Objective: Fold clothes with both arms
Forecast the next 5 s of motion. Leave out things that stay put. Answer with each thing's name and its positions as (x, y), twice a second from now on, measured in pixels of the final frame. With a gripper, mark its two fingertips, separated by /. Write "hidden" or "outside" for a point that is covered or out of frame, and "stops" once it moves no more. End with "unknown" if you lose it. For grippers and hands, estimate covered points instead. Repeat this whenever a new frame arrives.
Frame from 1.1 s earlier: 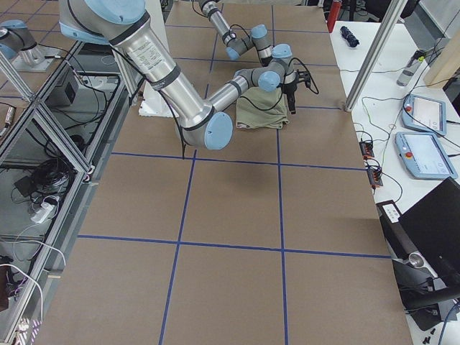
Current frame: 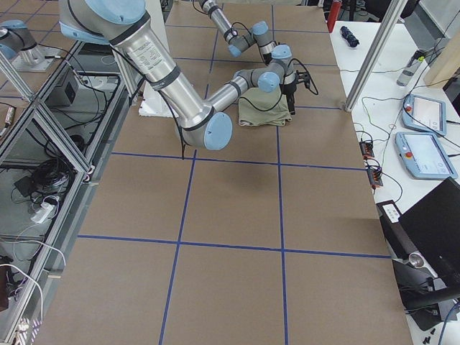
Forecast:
robot's left gripper: (279, 83)/(279, 83) (280, 81)/(281, 82) (279, 64)/(280, 68) (281, 36)/(277, 42) (278, 2)/(273, 10) outside outside stops
robot's right gripper: (292, 102)/(293, 114) (292, 103)/(293, 115) (295, 109)/(297, 122) (299, 145)/(307, 160) (288, 194)/(296, 215) (267, 226)/(274, 251) (258, 226)/(264, 252) (243, 227)/(247, 254) (239, 229)/(242, 256) (242, 227)/(246, 253) (243, 226)/(248, 252)

